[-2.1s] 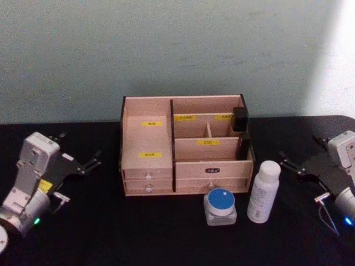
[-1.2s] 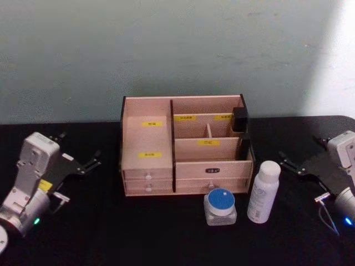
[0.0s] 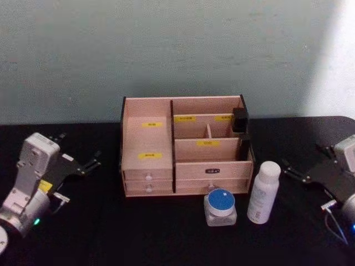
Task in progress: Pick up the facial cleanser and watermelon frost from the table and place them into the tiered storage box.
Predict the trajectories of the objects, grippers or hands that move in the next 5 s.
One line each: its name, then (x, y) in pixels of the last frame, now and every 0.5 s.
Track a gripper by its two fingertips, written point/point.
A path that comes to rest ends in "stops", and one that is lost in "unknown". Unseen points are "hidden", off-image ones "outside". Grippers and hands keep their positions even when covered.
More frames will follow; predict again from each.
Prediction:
white bottle: (263, 193) (263, 193) (263, 193) (263, 193) (263, 193) (263, 193) (263, 193) (263, 193) (264, 192) (268, 182) (265, 150)
robot's right gripper: (286, 160)/(317, 142) (292, 187)/(321, 166) (283, 207)/(309, 183) (267, 206)/(291, 183) (257, 203)/(281, 181) (250, 201)/(274, 180) (249, 200)/(273, 178) (252, 196)/(269, 181) (254, 195)/(268, 182) (259, 189)/(273, 176) (254, 150)/(269, 136)

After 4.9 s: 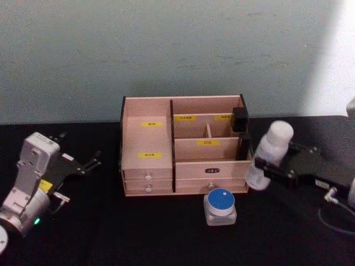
white bottle: (270, 156) (245, 125) (222, 108) (207, 105) (203, 106) (200, 105) (197, 110) (196, 118) (196, 121) stops
robot's right gripper: (259, 161)/(273, 147) (235, 123)/(250, 110) (210, 108)/(225, 96) (197, 106)/(212, 95) (193, 108)/(207, 97) (191, 106)/(205, 96) (188, 112)/(203, 102) (187, 121)/(201, 111) (187, 123)/(201, 113) (187, 123)/(201, 113) (182, 127)/(206, 110)

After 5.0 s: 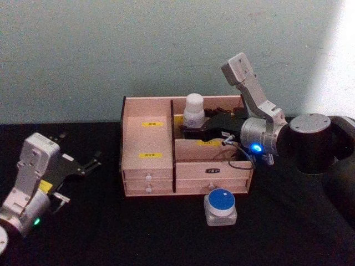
robot's right gripper: (182, 127)/(206, 110) (183, 126)/(206, 110) (194, 131)/(218, 112) (218, 175)/(238, 151) (222, 204)/(239, 177) (219, 212)/(236, 186) (214, 213)/(231, 188) (210, 211)/(227, 186) (210, 210)/(227, 185) (212, 207)/(225, 188) (212, 207)/(224, 189)

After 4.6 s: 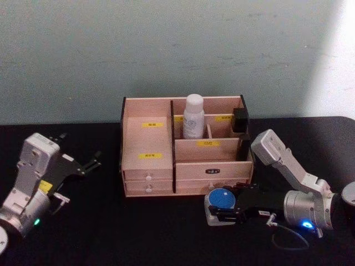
clear jar with blue lid: (221, 207) (222, 203) (224, 198) (212, 168) (190, 145) (168, 132) (153, 128) (151, 132) (149, 135) stops
robot's right gripper: (212, 206)/(224, 188) (212, 208)/(224, 189) (217, 197)/(229, 178) (204, 163)/(217, 144) (181, 144)/(194, 125) (158, 128)/(172, 111) (143, 124)/(158, 108) (140, 127)/(155, 111) (139, 132)/(153, 116) (139, 133)/(154, 116) (137, 136)/(157, 114)

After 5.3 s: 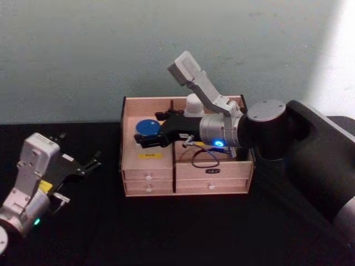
robot's right gripper: (137, 136)/(157, 114) (137, 135)/(156, 113) (138, 126)/(158, 104) (161, 131)/(182, 107) (203, 128)/(227, 107) (240, 105)/(270, 91) (260, 112)/(293, 102) (261, 127)/(293, 118) (258, 133)/(289, 123) stops

